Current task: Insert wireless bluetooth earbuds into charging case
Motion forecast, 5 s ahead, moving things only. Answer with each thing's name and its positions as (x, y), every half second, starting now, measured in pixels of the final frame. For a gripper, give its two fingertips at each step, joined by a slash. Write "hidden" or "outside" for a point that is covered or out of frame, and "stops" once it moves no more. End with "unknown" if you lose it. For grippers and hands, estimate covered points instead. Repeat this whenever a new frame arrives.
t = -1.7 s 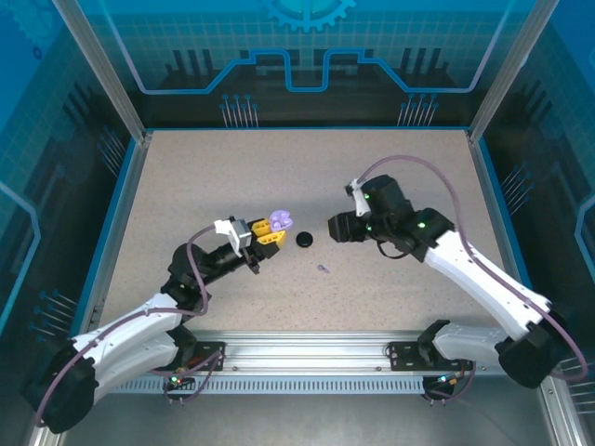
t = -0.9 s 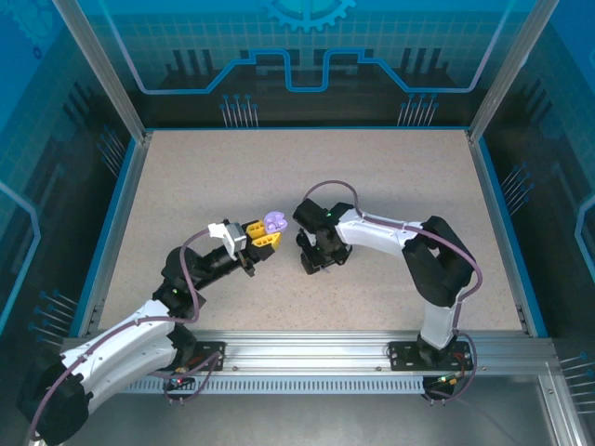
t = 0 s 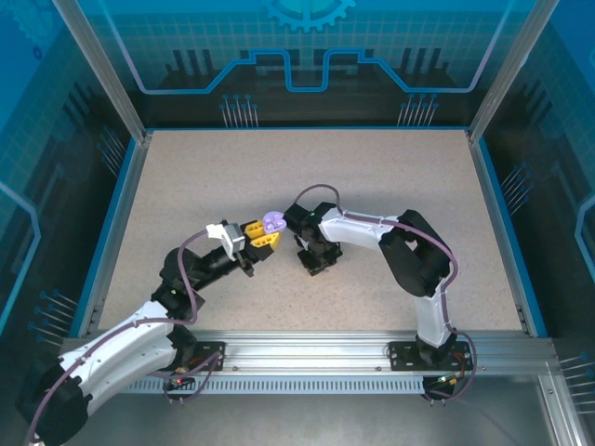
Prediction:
robot's right gripper: (317, 270)/(323, 266) (317, 270)/(324, 266) (319, 273)/(327, 269) (320, 276)/(328, 272) (319, 277)/(328, 273) (315, 270)/(326, 266) (316, 272)/(326, 267) (316, 271)/(325, 267) (317, 270)/(323, 267) (319, 267)/(325, 265) (326, 243)/(333, 242)

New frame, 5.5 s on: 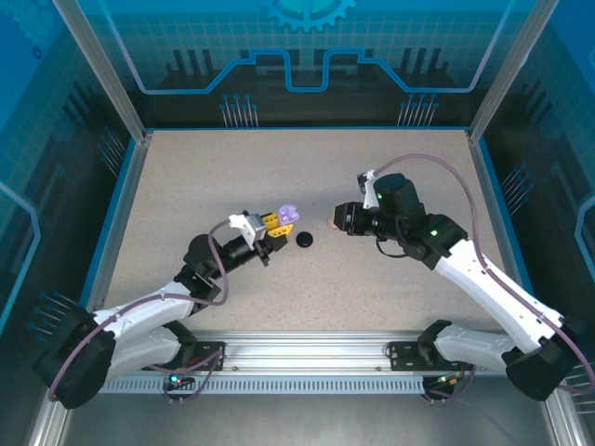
purple earbud charging case: (288, 215) (302, 210) (306, 210) (308, 210) (308, 210) (308, 210) (306, 211) (304, 212) (305, 214) (305, 218) (303, 222)
robot's left gripper: (288, 216)/(292, 222) (303, 211)/(306, 216) (308, 210)/(312, 216) (309, 211)/(313, 217) (309, 210)/(312, 215) (309, 210)/(313, 216) (308, 210)/(312, 215) (307, 214)/(310, 220) stops
robot's right gripper: (336, 211)/(342, 212) (327, 201)/(333, 202) (314, 199)/(321, 200) (312, 200)/(319, 200) (310, 202)/(316, 202) (308, 204)/(322, 204) (326, 196)/(356, 191) (301, 214)/(317, 206) (297, 213)/(308, 203) (302, 217)/(313, 206) (313, 215)/(332, 204)

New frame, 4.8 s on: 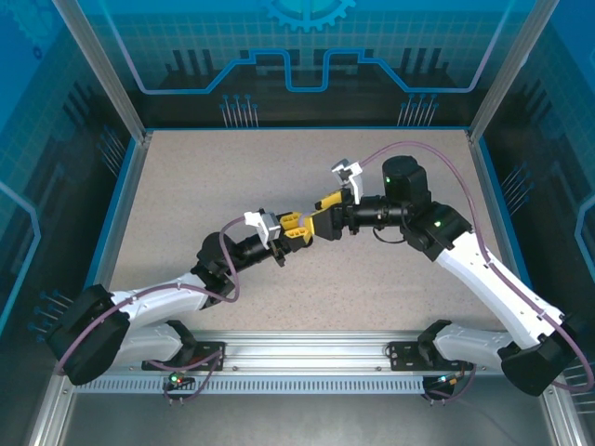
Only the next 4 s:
purple earbud charging case: (305, 220) (299, 225) (288, 235) (277, 245) hidden (274, 252) stops
robot's left gripper: (308, 217)/(312, 222) (299, 224)/(302, 229) (274, 230)/(278, 232) (278, 248)/(282, 248) (268, 251)/(282, 253) (235, 216)/(261, 220) (197, 213)/(230, 214) (200, 212)/(231, 215) (194, 203)/(224, 204)
robot's right gripper: (305, 217)/(317, 205) (343, 211)/(374, 205) (352, 219)/(383, 219) (352, 220)/(383, 220) (356, 220)/(387, 220) (389, 197)/(426, 199) (389, 221)/(422, 218) (383, 213)/(413, 208) (383, 208)/(414, 204)

